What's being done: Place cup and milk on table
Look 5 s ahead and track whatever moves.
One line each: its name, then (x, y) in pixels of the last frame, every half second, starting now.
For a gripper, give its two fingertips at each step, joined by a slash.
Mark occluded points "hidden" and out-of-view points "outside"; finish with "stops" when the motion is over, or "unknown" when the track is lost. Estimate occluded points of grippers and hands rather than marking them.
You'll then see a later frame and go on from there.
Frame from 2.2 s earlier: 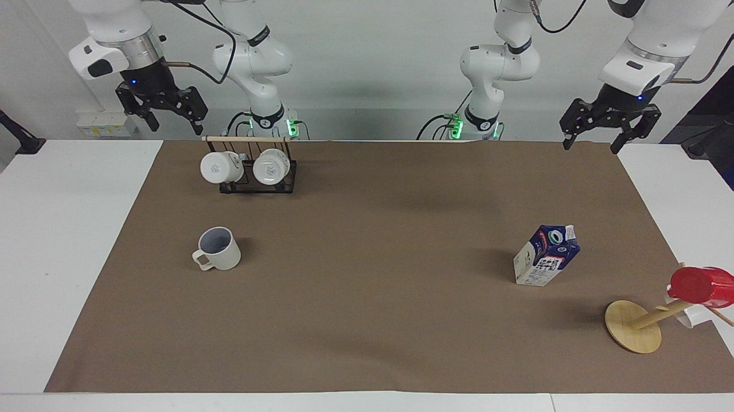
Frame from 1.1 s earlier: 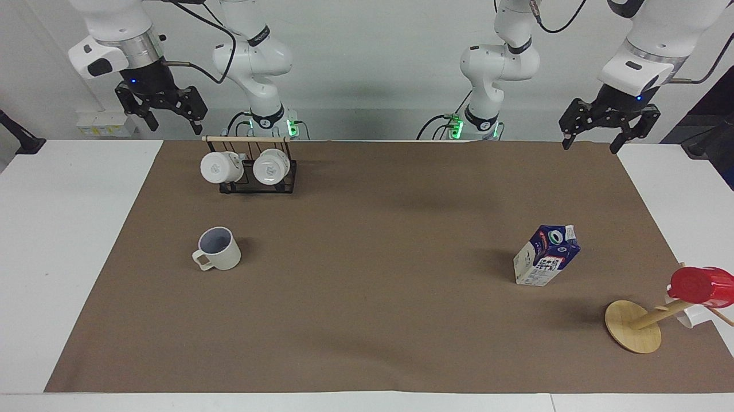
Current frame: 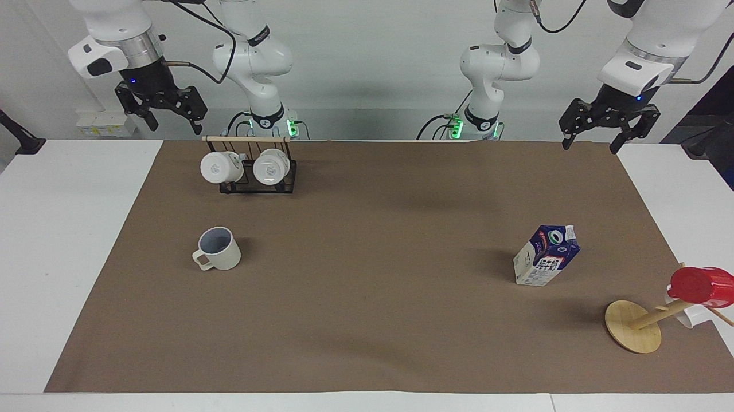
white mug with dark interior: (218, 248) (218, 248) (218, 248) (218, 248) (218, 248) (218, 248) (218, 250) (219, 252) (248, 243) (294, 230) (336, 234)
robot's right gripper: (156, 128)/(197, 132) (155, 128)/(196, 132) (163, 155)/(204, 157) (191, 203)/(229, 204) (210, 234)/(245, 234) (216, 247)/(250, 245) (223, 249)/(241, 248) (234, 250)/(235, 250) (255, 238)/(256, 238) (311, 228)/(312, 228) (353, 234)/(355, 234)

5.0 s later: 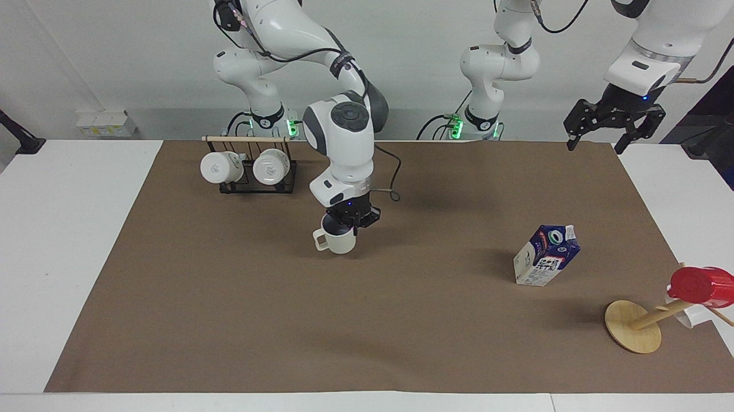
white mug with dark interior: (336, 233) (358, 241) (366, 241) stops
robot's left gripper: (573, 148)/(618, 151) (573, 147)/(617, 150) (573, 147)/(617, 150) (574, 148)/(618, 151) (575, 149)/(620, 151) (578, 153)/(624, 156) (572, 199)/(615, 201) (558, 227)/(599, 229) (540, 242)/(579, 246) (535, 244)/(571, 248) (540, 246)/(559, 248)
robot's right gripper: (353, 234)/(354, 234) (373, 242)/(374, 242) (383, 241)/(384, 241) (381, 241)/(385, 242) (352, 219)/(384, 221) (289, 188)/(327, 192) (215, 158)/(255, 163) (184, 156)/(222, 161) (151, 132)/(191, 138) (153, 122)/(193, 127) (156, 125)/(196, 128)

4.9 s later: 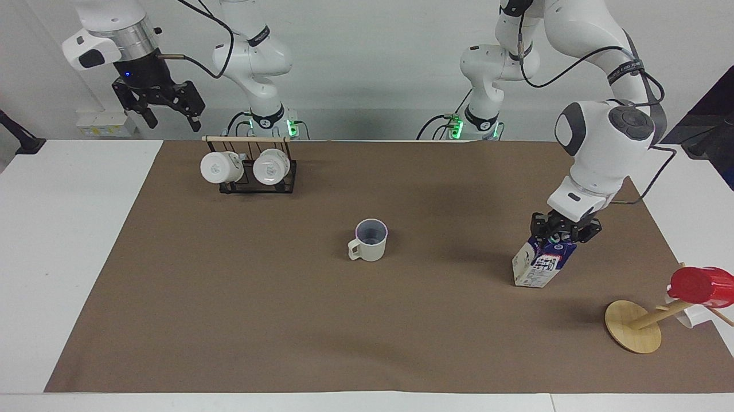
blue and white milk carton: (544, 257) (497, 250) (441, 236) (423, 236) stops
robot's left gripper: (542, 247)/(560, 249) (499, 239)/(515, 241) (435, 224)/(450, 225) (419, 226)/(432, 226) (412, 225)/(442, 225) (422, 219)/(459, 219) (488, 183)/(528, 183) (561, 159)/(605, 161) (577, 149)/(621, 150) stops

